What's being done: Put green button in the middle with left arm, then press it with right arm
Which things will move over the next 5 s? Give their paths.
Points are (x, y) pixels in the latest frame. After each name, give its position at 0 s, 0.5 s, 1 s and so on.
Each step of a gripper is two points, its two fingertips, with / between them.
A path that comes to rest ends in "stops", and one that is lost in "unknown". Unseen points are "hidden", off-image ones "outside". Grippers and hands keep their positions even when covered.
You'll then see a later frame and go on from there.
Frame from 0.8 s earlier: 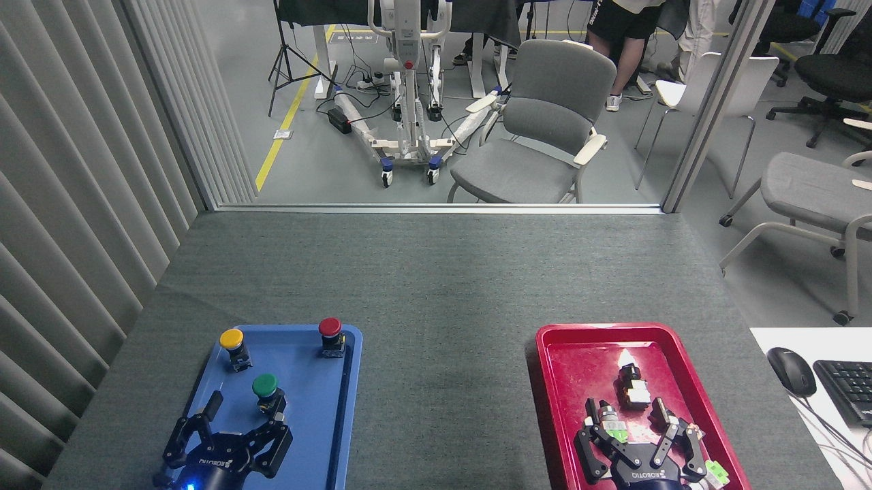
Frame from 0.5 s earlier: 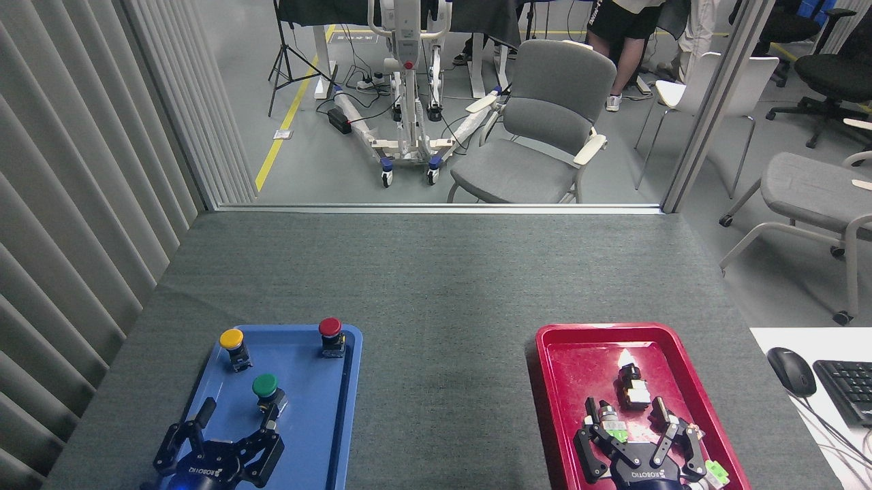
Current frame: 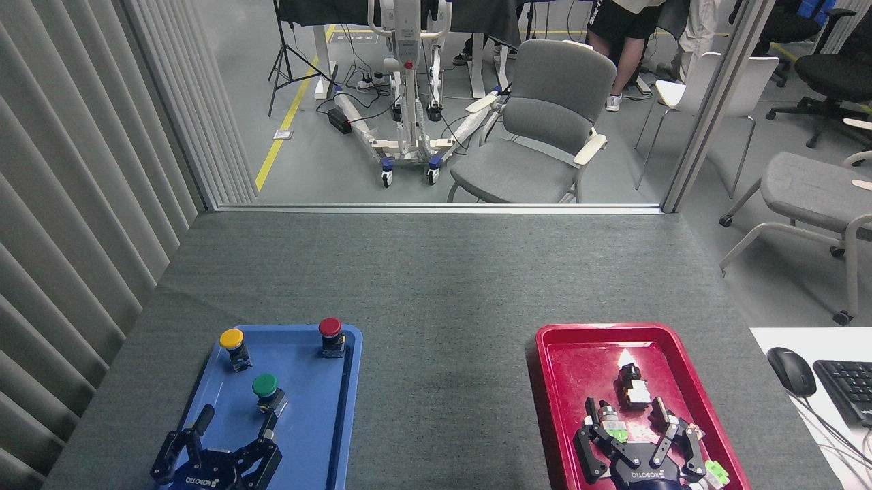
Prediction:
green push button: (268, 395) (268, 395) (268, 395) (268, 395) (268, 395) (268, 395) (266, 381) (367, 394) (435, 403) (425, 402) (425, 406)
robot's left gripper: (213, 403)/(270, 409) (213, 404)/(270, 411) (213, 410)/(270, 416) (216, 421)/(270, 429) (230, 401)/(276, 412) (271, 381)/(290, 386) (278, 381)/(278, 381) (407, 371)/(407, 371) (451, 404)/(451, 404) (414, 387)/(450, 419) (348, 359)/(388, 388)
robot's right gripper: (652, 398)/(590, 399) (652, 398)/(590, 399) (652, 398)/(590, 399) (654, 398)/(592, 399) (654, 398)/(592, 400) (655, 398)/(593, 400) (654, 399)/(592, 400) (645, 395)/(598, 396) (610, 391)/(610, 391) (549, 390)/(549, 390) (467, 384)/(467, 384)

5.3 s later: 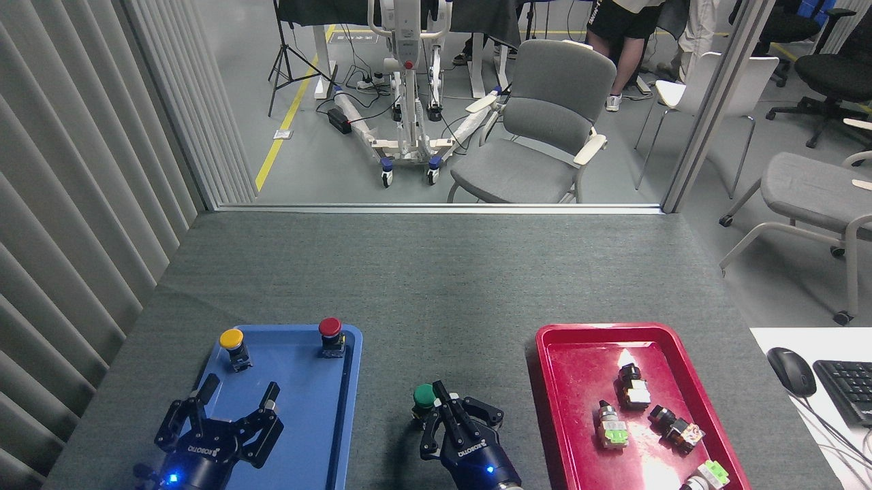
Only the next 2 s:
robot's left gripper: (219, 371)/(274, 380) (199, 389)/(257, 384) (204, 395)/(261, 391) (211, 395)/(267, 393) (211, 397)/(267, 395)
robot's right gripper: (436, 385)/(436, 385) (422, 401)/(422, 401) (431, 365)/(431, 365) (576, 368)/(517, 373) (636, 387)/(573, 389)

